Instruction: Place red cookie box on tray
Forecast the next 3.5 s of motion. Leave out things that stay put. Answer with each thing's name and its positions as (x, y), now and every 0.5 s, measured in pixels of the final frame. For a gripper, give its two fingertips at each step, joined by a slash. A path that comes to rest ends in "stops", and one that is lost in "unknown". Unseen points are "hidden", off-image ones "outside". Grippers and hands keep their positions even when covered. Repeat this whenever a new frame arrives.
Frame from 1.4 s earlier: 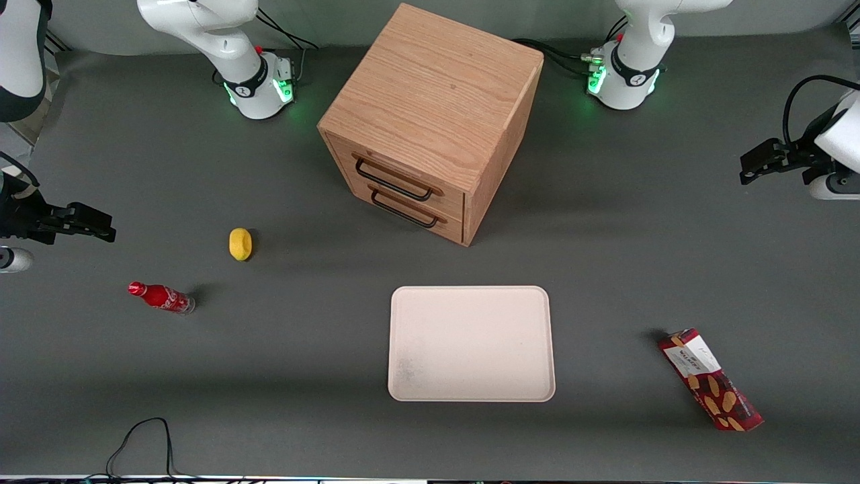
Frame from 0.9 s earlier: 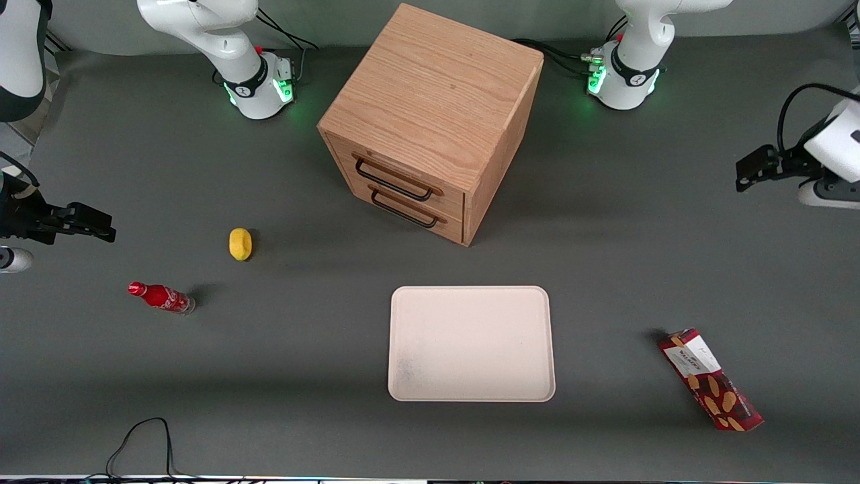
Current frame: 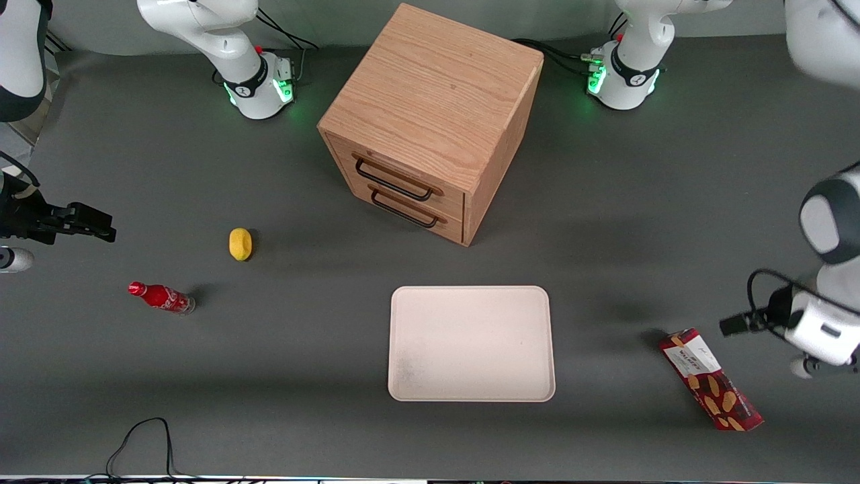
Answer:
red cookie box: (709, 380) (709, 380) (709, 380) (703, 378) (654, 354) (572, 339) (540, 340) (536, 342)
right gripper: (720, 321)/(724, 335) (704, 372)/(710, 386) (700, 384)/(724, 373) (696, 383)/(720, 371) (645, 359)/(670, 351) (560, 345)/(584, 342) (529, 347)/(553, 345) (522, 347)/(549, 345)

